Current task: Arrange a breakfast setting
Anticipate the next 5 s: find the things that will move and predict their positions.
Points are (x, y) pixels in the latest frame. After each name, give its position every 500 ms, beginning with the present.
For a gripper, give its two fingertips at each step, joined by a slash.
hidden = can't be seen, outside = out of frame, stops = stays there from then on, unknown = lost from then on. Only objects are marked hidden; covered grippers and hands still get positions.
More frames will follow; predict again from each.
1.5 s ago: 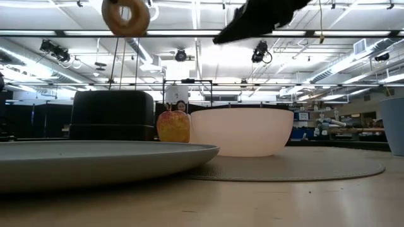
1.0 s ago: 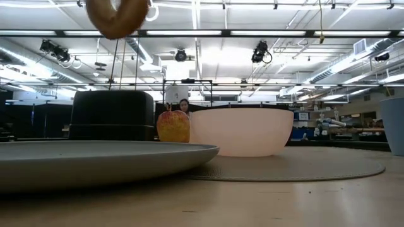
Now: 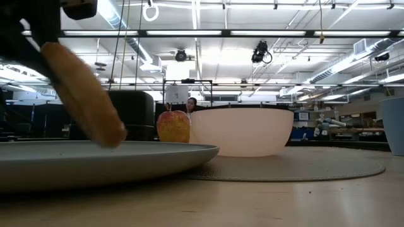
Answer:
slice of bread: (83, 95) (82, 116) (80, 136) (79, 148) stops
robot's left gripper: (70, 78)/(64, 80) (60, 92)/(48, 97) (48, 96)/(17, 105) (59, 15)/(29, 6) outside outside stops
robot's right gripper: outside outside/(215, 0) outside/(215, 1) outside/(215, 3) outside/(215, 2) outside outside/(216, 3) outside/(216, 2) outside/(215, 7) (248, 0)/(215, 8) (249, 2)/(216, 9)

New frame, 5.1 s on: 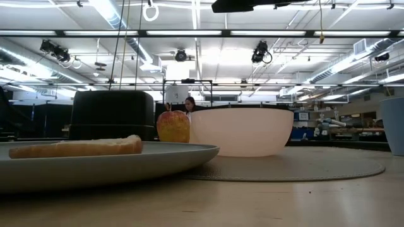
robot's right gripper: (249, 2)/(216, 10) (250, 3)/(216, 11) (251, 4)/(217, 11) (251, 4)/(217, 11) (251, 4)/(217, 11) (251, 4)/(217, 11) (251, 4)/(217, 11) (251, 4)/(217, 11) outside/(219, 6) outside outside

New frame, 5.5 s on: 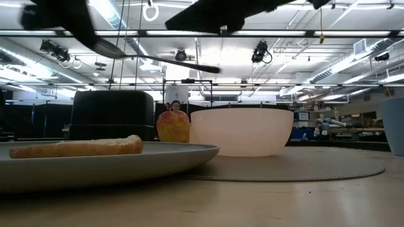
metal spoon: (149, 57) (190, 71) (202, 60) (205, 61) (205, 61) (207, 59) (236, 54) (309, 52) (332, 89) (331, 123) (329, 138)
robot's left gripper: (94, 44)/(94, 43) (150, 59)/(150, 59) (157, 54)/(158, 54) (161, 55)/(161, 55) (162, 55)/(162, 54) (161, 49)/(165, 45) outside (145, 7)/(150, 1) (148, 13)/(152, 10) (139, 12)/(142, 9) (139, 12)/(142, 9)
robot's right gripper: (170, 28)/(176, 21) (177, 68)/(177, 57) (183, 68)/(184, 61) (195, 72)/(196, 65) (195, 66)/(195, 65) (194, 66)/(195, 65) (215, 51)/(216, 51) (289, 62)/(290, 62) (313, 110)/(315, 110) (318, 140)/(320, 140) (314, 156)/(318, 156)

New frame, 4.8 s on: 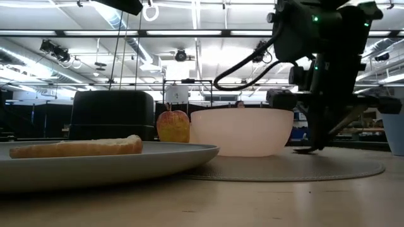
metal spoon: (328, 134) (331, 147) (332, 155) stops
robot's left gripper: (139, 12)/(142, 9) (139, 12)/(142, 9) (139, 12)/(142, 9) (139, 28)/(142, 26) (159, 10)/(158, 1) (157, 15)/(156, 6) (157, 17)/(156, 7) (157, 18)/(156, 8) (163, 26)/(165, 17) (160, 34)/(162, 26) (158, 39)/(159, 33)
robot's right gripper: (317, 147)/(319, 147) (312, 154)/(320, 155) (318, 139)/(326, 139) (303, 69)/(309, 68) (264, 10)/(268, 10) outside outside outside outside outside outside

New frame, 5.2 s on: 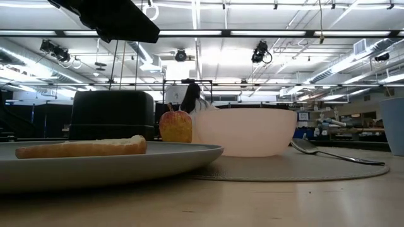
pink milk carton: hidden hidden hidden hidden (384, 82) (380, 82) (373, 81) (360, 84) stops
robot's left gripper: (157, 40)/(158, 34) (157, 39)/(158, 33) (166, 28)/(166, 19) (202, 16)/(201, 2) (233, 17)/outside (231, 8)/outside (234, 17)/(233, 1) (233, 17)/outside (239, 10)/outside (272, 20)/outside (290, 31)/(300, 11)

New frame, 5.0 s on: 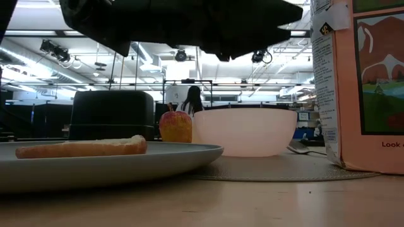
pink milk carton: (361, 84) (361, 84) (361, 84) (354, 81) (350, 82) (354, 87) (355, 87) (353, 86) (350, 84) (348, 77) (347, 64)
robot's left gripper: (290, 31)/(300, 11) (290, 32)/(301, 8) (286, 41)/(297, 23) (297, 3)/outside outside outside (296, 1)/outside (296, 2)/outside (295, 4)/outside (268, 5)/outside outside

